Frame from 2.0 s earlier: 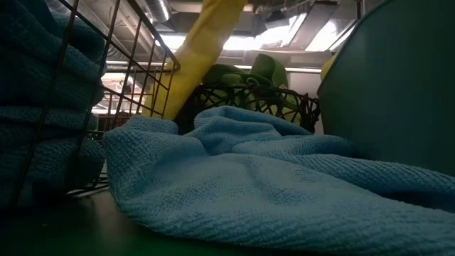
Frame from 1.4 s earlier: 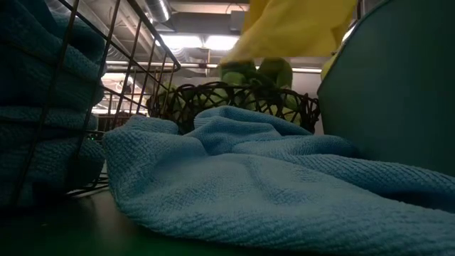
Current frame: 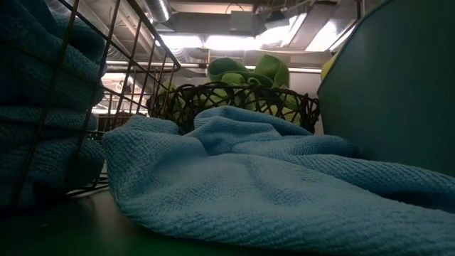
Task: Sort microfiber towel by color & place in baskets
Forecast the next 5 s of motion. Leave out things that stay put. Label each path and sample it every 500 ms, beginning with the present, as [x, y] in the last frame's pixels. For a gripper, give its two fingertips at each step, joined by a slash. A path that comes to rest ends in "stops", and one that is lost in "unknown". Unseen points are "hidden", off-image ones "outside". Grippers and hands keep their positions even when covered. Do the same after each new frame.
yellow microfiber towel: hidden hidden [360, 9] [361, 31] [370, 39] hidden hidden hidden hidden hidden hidden
teal plastic bin: [395, 96] [395, 96] [395, 96] [395, 96] [395, 96] [396, 98] [400, 103] [400, 102] [402, 104] [407, 109] [407, 109]
left gripper: outside outside outside outside outside outside outside [122, 41]/[131, 38] [128, 40]/[137, 36] [130, 38]/[138, 33] [132, 34]/[140, 29]

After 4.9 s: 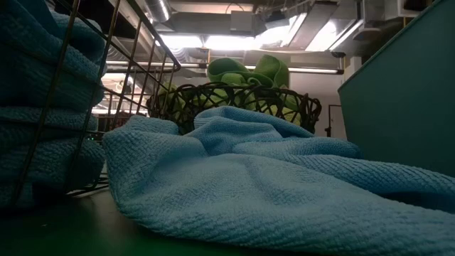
blue microfiber towel: [270, 191] [270, 191] [270, 191] [270, 191] [270, 191] [270, 191] [275, 197] [275, 167] [244, 116] [226, 84] [237, 72]
right gripper: outside outside outside outside outside [271, 138]/[283, 145] [292, 151]/[302, 158] outside outside outside outside

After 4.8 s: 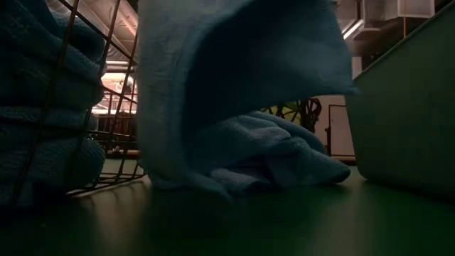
blue microfiber towel: [227, 71] [252, 75] [276, 78] [283, 75] [260, 78] [256, 74] [279, 71] hidden hidden hidden [53, 31]

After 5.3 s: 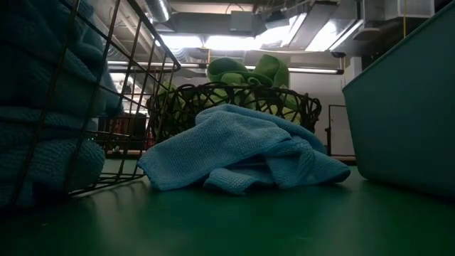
blue microfiber towel: [64, 50] [60, 60] [60, 60] [63, 62] [63, 62] [51, 61] [45, 60] [44, 60] [46, 60] stops
right gripper: outside outside outside outside outside [252, 41]/[274, 33] [248, 64]/[267, 63] [245, 87]/[258, 93] [244, 88]/[258, 94] [244, 100]/[257, 108] [243, 138]/[254, 153]

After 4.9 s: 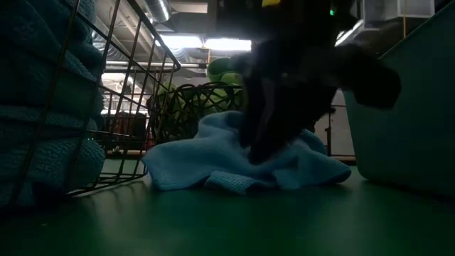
blue microfiber towel: [243, 157] [239, 144] [234, 131] hidden hidden hidden hidden hidden hidden [112, 33] [109, 34]
right gripper: [243, 146]/[255, 163] [240, 106]/[250, 116] [237, 65]/[246, 69] outside outside outside outside outside outside outside outside

